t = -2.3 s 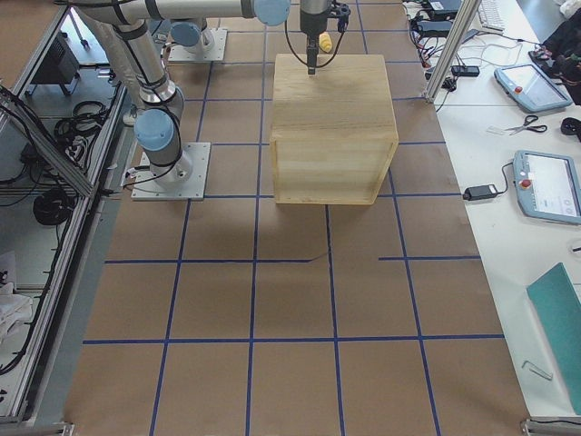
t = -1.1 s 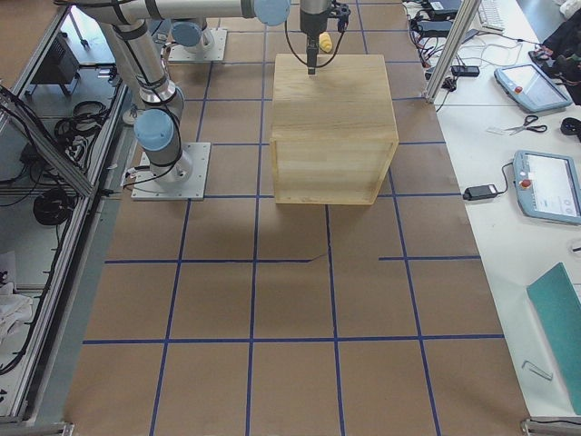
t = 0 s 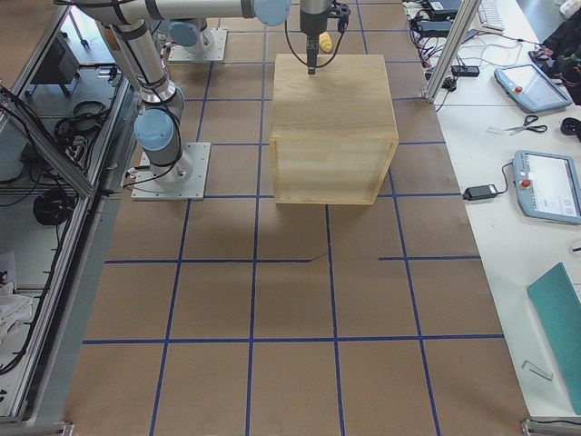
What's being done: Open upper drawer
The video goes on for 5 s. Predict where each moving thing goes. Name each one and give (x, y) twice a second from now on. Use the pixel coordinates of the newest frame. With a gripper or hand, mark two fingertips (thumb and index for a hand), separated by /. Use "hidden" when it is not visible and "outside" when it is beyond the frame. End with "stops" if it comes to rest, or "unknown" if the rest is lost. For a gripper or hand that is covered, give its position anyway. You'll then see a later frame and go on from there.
right gripper: outside outside (330, 29)/(343, 31) (331, 36)/(344, 38) (332, 43)/(346, 46) (332, 50)/(346, 54) (330, 54)/(344, 57) (328, 57)/(342, 60) stops

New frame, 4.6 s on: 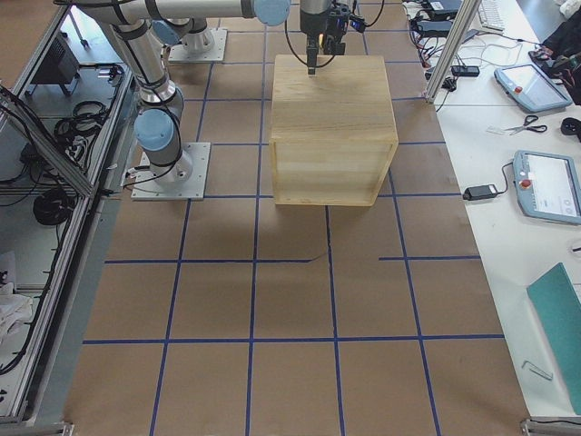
right gripper: (326, 60)/(340, 64) (325, 59)/(338, 61) (324, 59)/(338, 61) (324, 60)/(337, 62) (324, 61)/(337, 64) (325, 61)/(337, 64) (327, 61)/(338, 64) (329, 59)/(339, 61) (331, 55)/(341, 56) (332, 51)/(342, 51) (333, 47)/(343, 48)

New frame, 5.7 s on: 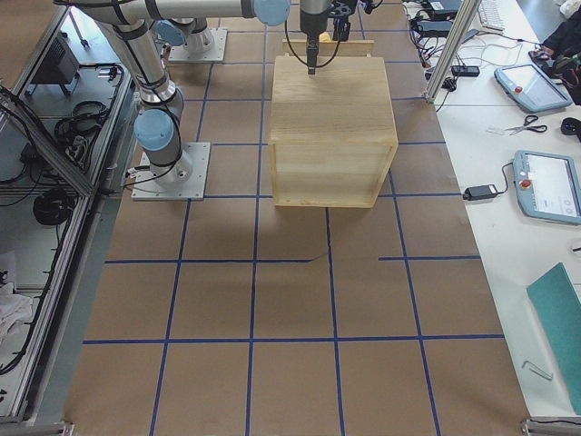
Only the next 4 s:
passerby's hand: outside outside (87, 27)/(81, 35) (81, 73)/(77, 81) (69, 155)/(71, 161) (58, 236)/(64, 241) outside outside outside

